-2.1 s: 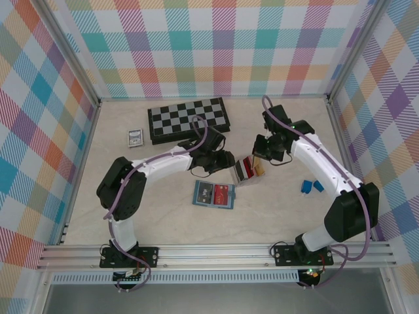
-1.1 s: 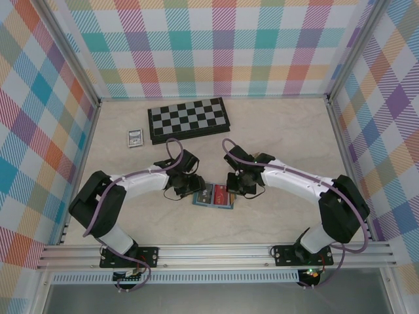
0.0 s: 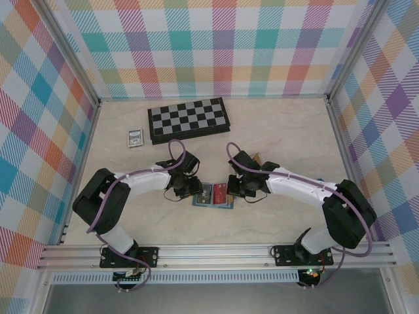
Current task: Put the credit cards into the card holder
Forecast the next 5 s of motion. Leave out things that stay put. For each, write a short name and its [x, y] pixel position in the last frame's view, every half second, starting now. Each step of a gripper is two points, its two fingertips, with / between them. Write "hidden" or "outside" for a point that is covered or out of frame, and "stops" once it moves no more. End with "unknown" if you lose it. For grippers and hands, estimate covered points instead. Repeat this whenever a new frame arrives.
orange credit card: [230, 197] [227, 192] [223, 192] [222, 191] stops
robot's left gripper: [194, 195]/[200, 193] [194, 195]/[200, 193] [195, 195]/[200, 193] [195, 194]/[201, 193] [194, 190]/[206, 187] [199, 189]/[210, 185] [200, 190]/[212, 185] [203, 187]/[215, 182] stops
robot's right gripper: [231, 192]/[231, 192] [227, 188]/[227, 188] [223, 189]/[223, 189] stops

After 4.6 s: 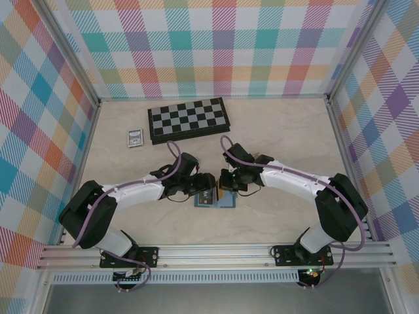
orange credit card: [219, 190] [220, 189] [220, 189] [220, 189] [222, 190] [224, 188] [225, 184] [225, 183] [221, 191] [217, 194] [215, 193]
robot's left gripper: [204, 188]/[215, 185] [204, 189]/[214, 185] [204, 189]/[215, 184] [205, 188]/[215, 185] [207, 188]/[213, 186] [203, 189]/[214, 186] [203, 187]/[216, 183] [191, 186]/[204, 182] [191, 194]/[200, 191] [193, 196]/[198, 194] [193, 196]/[198, 194]
robot's right gripper: [221, 187]/[221, 187] [222, 186]/[222, 186] [223, 187]/[223, 187] [222, 187]/[222, 187] [223, 188]/[223, 188] [228, 189]/[228, 189] [236, 182]/[236, 182] [224, 184]/[224, 184] [221, 191]/[221, 191] [218, 193]/[218, 193] [217, 193]/[217, 193]

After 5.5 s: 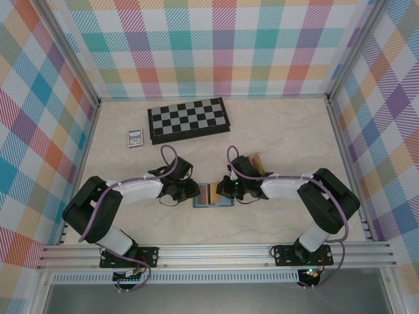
robot's left gripper: [193, 196]/[198, 194] [193, 196]/[198, 194] [194, 196]/[199, 194] [194, 195]/[201, 193] [195, 183]/[208, 179] [217, 177]/[229, 172] [215, 178]/[226, 171] [211, 174]/[222, 167] stops
robot's right gripper: [216, 193]/[216, 193] [209, 193]/[211, 193] [214, 195]/[216, 195] [208, 195]/[210, 195] [237, 163]/[244, 163] [241, 168]/[247, 167] [238, 169]/[245, 168] [240, 169]/[247, 167] [244, 168]/[248, 166] [245, 167]/[249, 165] [247, 165]/[248, 165]

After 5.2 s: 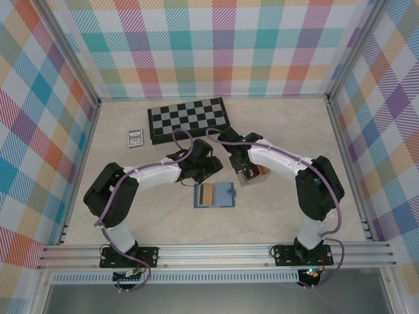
black credit card: [245, 171] [244, 170] [240, 154] [235, 149] [229, 146] [227, 145] [226, 145] [223, 152] [220, 159] [213, 170] [209, 176]
black credit card: hidden hidden hidden hidden hidden hidden [228, 145] [235, 148] [242, 151] [245, 161] [245, 169]
robot's left gripper: [208, 175]/[219, 168] [210, 174]/[220, 166] [208, 163]/[218, 151] [221, 150]/[224, 138] [227, 141]/[227, 141] [227, 141]/[227, 141] [226, 142]/[226, 140] [225, 145]/[226, 142] [222, 150]/[222, 150] [211, 170]/[211, 170] [209, 174]/[209, 174]
robot's right gripper: [247, 163]/[248, 163] [246, 161]/[246, 161] [245, 151]/[245, 151] [235, 144]/[235, 144] [235, 145]/[235, 145] [229, 145]/[232, 148] [229, 147]/[231, 150] [233, 148]/[234, 149] [245, 150]/[246, 150] [247, 163]/[248, 163] [247, 168]/[248, 168]

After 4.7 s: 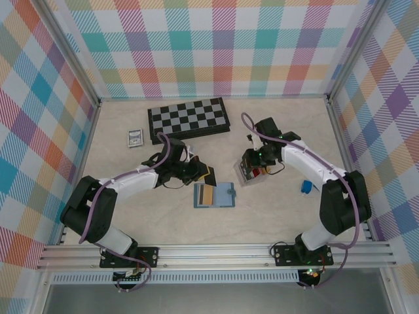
black credit card: [209, 176] [209, 177] [208, 181] [209, 186] [210, 190] [212, 191] [214, 192] [215, 193] stops
robot's left gripper: [209, 173]/[209, 173] [209, 174]/[209, 174] [209, 178]/[209, 178] [208, 181]/[208, 181] [210, 188]/[210, 188] [213, 188]/[213, 188] [215, 190]/[215, 190] [216, 190]/[216, 190] [216, 190]/[216, 190] [219, 191]/[219, 190] [216, 191]/[220, 190]
robot's right gripper: [248, 164]/[249, 164] [247, 169]/[249, 169] [242, 165]/[248, 165] [235, 187]/[248, 188] [225, 191]/[239, 191] [228, 194]/[237, 194] stops

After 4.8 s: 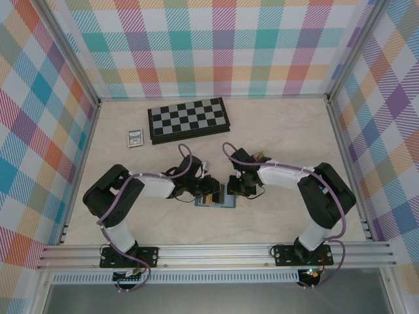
blue card holder: [216, 195] [212, 197] [210, 199] [211, 198] [209, 199] stops
orange credit card: [209, 194] [204, 196] stops
black credit card: [218, 194] [213, 196] [211, 197] [213, 197] [210, 198] [209, 198] [210, 197] [211, 198] [216, 198] stops
robot's left gripper: [218, 191]/[221, 190] [212, 193]/[218, 191] [210, 195]/[213, 194] [211, 195]/[215, 194] [204, 196]/[212, 194] [207, 196]/[210, 195] [206, 195]/[213, 193] [204, 196]/[210, 194] [210, 195]/[217, 194] [208, 195]/[218, 194] [198, 194]/[210, 192]

